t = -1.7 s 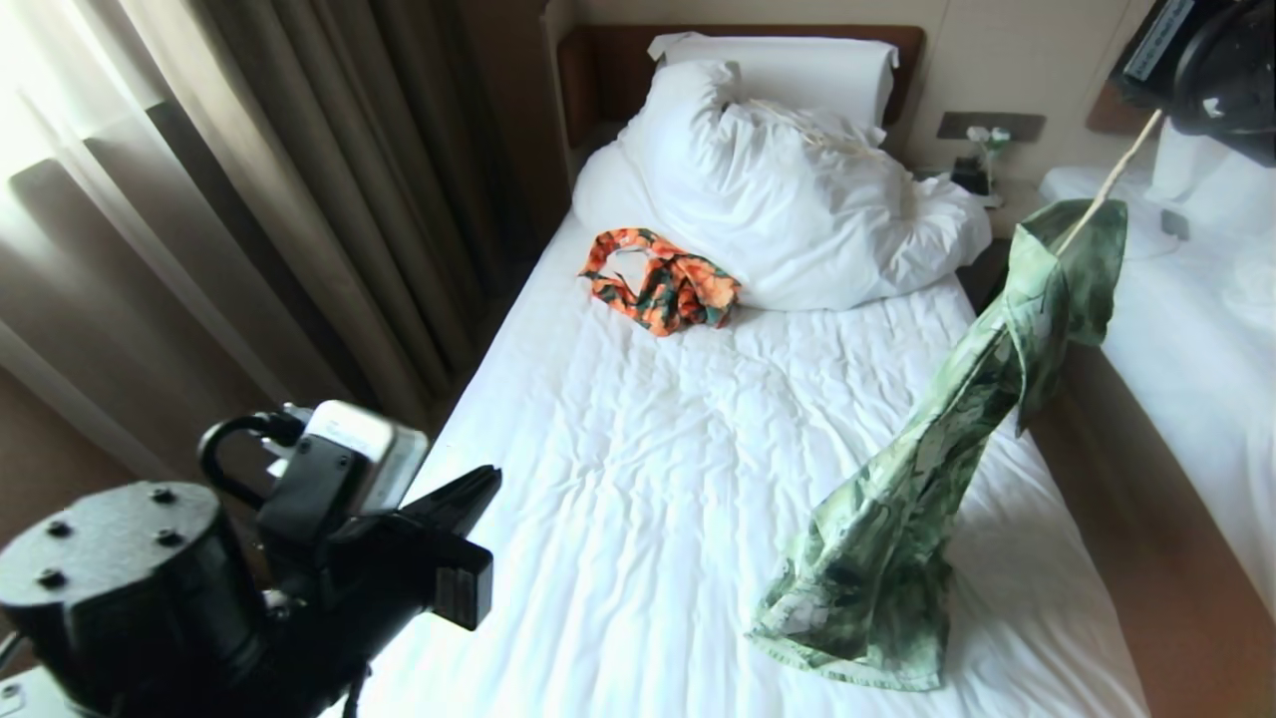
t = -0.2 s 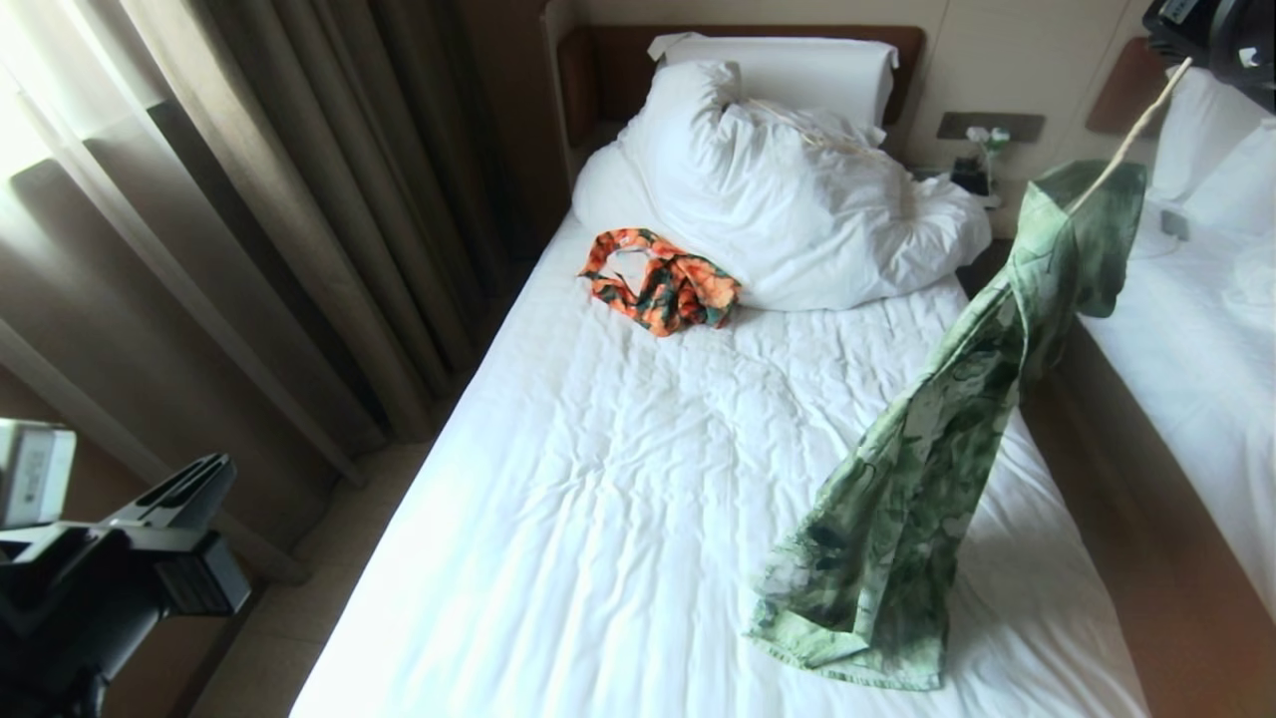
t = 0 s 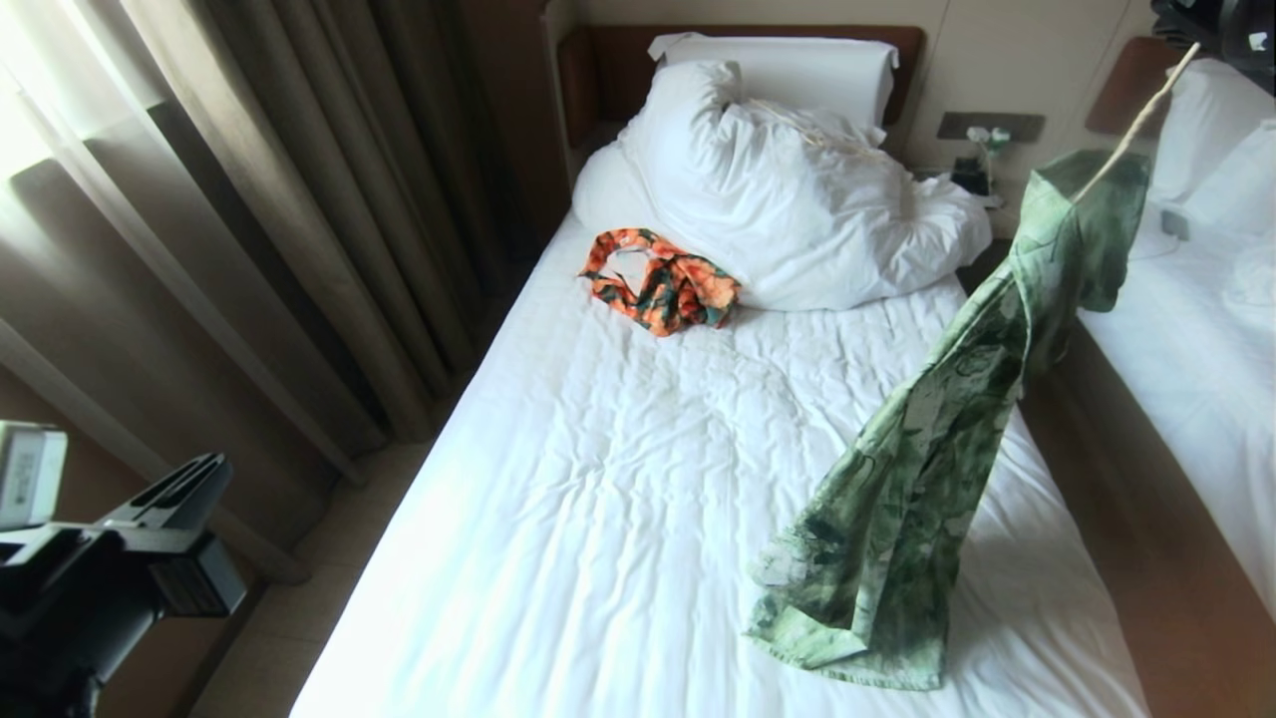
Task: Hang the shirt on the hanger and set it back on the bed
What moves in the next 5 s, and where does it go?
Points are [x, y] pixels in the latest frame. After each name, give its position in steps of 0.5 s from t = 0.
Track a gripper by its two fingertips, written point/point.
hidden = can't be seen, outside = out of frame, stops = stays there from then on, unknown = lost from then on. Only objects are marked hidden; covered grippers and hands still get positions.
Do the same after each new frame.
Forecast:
green patterned shirt: [939, 449] [931, 445] [914, 446] [872, 457] [840, 471] [844, 488] [838, 496] [835, 496] [840, 491] [847, 487] [851, 487]
thin beige hanger: [1039, 269] [1032, 262] [1007, 263] [932, 285] [867, 312] [856, 342] [858, 346] [859, 344] [865, 337] [874, 333] [880, 333]
robot's left gripper: [224, 466]/[226, 466] [217, 457]/[220, 457] [280, 398]/[283, 398] [473, 414]/[476, 416] [722, 429]/[724, 430] [884, 496]/[886, 497] [890, 464]/[960, 496] [852, 423]/[954, 466] [793, 382]/[895, 422] [796, 352]/[905, 391] [833, 358]/[863, 369]
robot's right gripper: [1162, 32]/[1168, 36] [1171, 10]/[1178, 15] [1112, 23]/[1117, 27] [996, 72]/[1001, 75] [938, 118]/[943, 120] [906, 159]/[911, 161] [902, 173]/[906, 176] [918, 154]/[923, 156] [927, 146]/[931, 149] stops

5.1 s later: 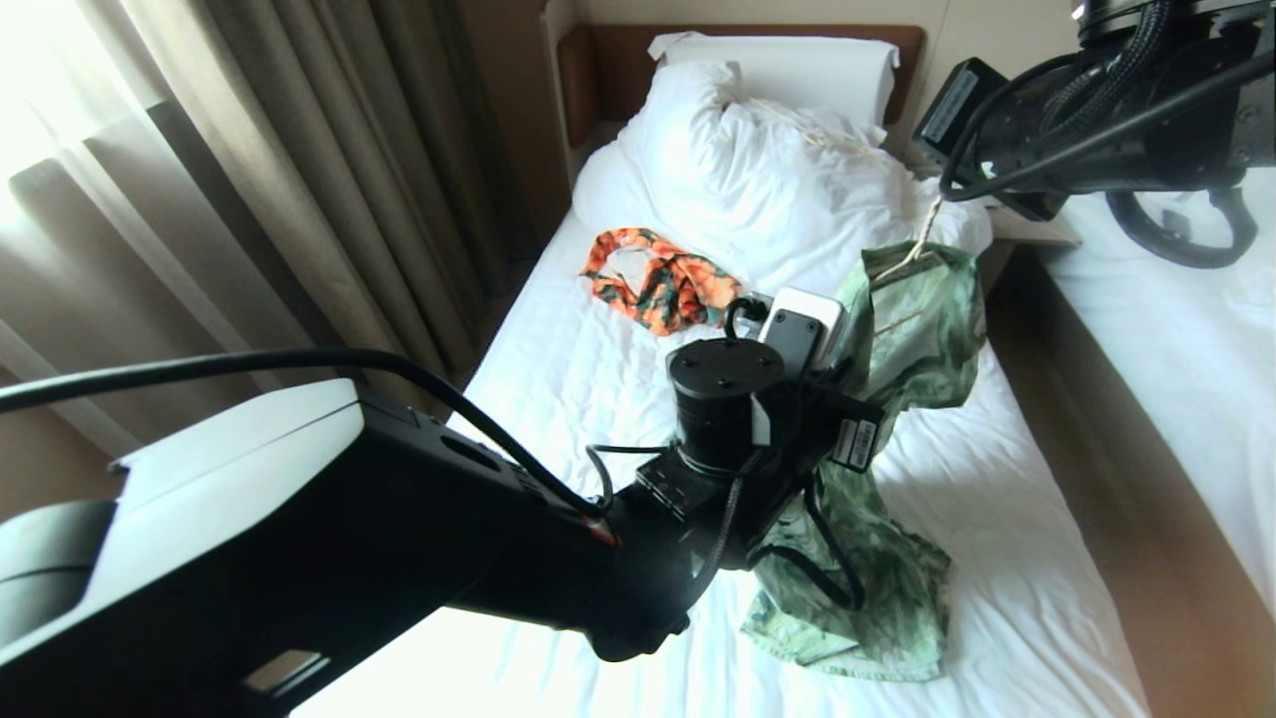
green patterned shirt: [851, 487] [855, 480] [838, 472] [811, 473] [814, 500] [832, 522] [833, 546] stops
thin beige hanger: [881, 333] [888, 326] [885, 326] [870, 332] [852, 349] [831, 377] [819, 437] [881, 532] [885, 528] [870, 545] [840, 566]
robot's left gripper: [845, 363]/[848, 364] [828, 364]/[830, 365] [750, 378]/[752, 379] [658, 411]/[660, 412] [621, 408]/[641, 417] [600, 458]/[602, 459] [448, 482]/[450, 483] [411, 492]/[413, 493] [383, 499]/[385, 500] [351, 511]/[353, 511] [325, 507]/[327, 507]
robot's right gripper: [935, 152]/[939, 155] [948, 150]/[952, 153] [942, 159]/[946, 162] [933, 167]/[938, 169] [918, 180]/[923, 183] [890, 217]/[894, 219] [870, 289]/[874, 291] [889, 401]/[893, 402] [871, 422]/[875, 422] [860, 434]/[878, 432] [853, 442]/[906, 437]

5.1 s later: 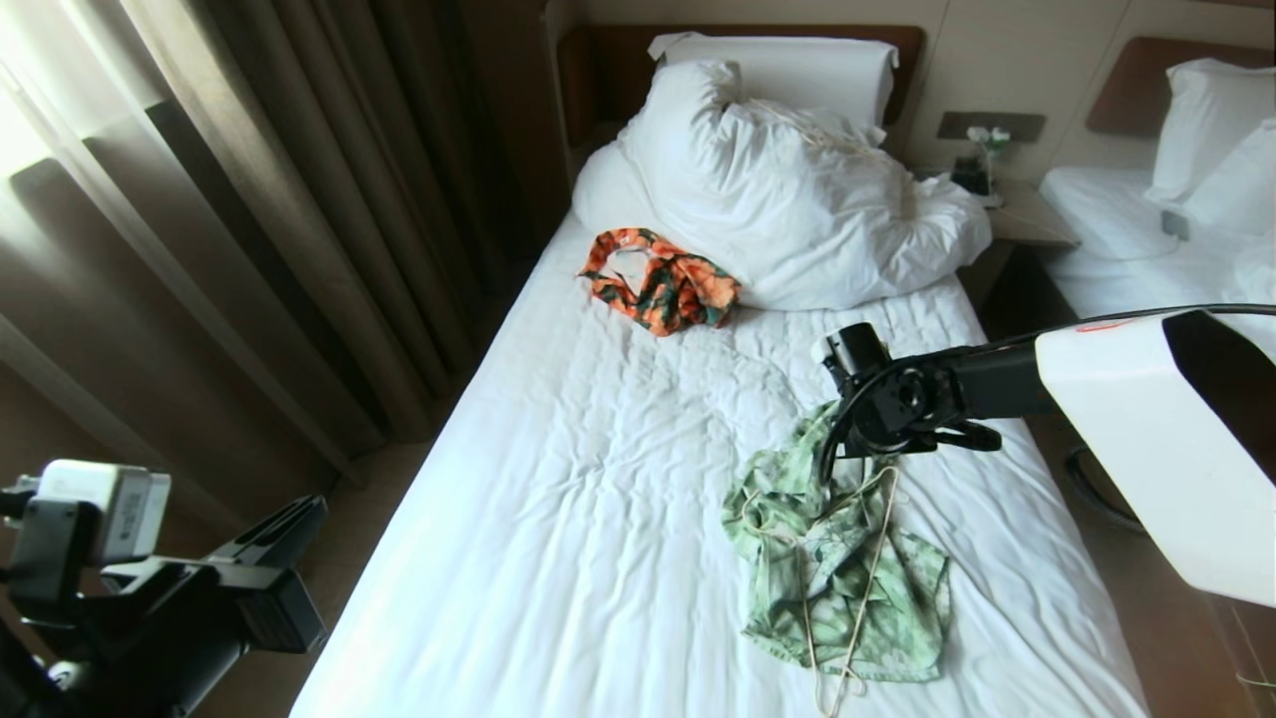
robot's left gripper: [318, 507]/[320, 507] [252, 503]/[254, 503] [62, 481]/[65, 481] outside outside outside outside stops
robot's right gripper: [859, 442]/[907, 437] [923, 418]/[924, 418] [1045, 345]/[1047, 345] outside outside outside outside outside outside outside outside

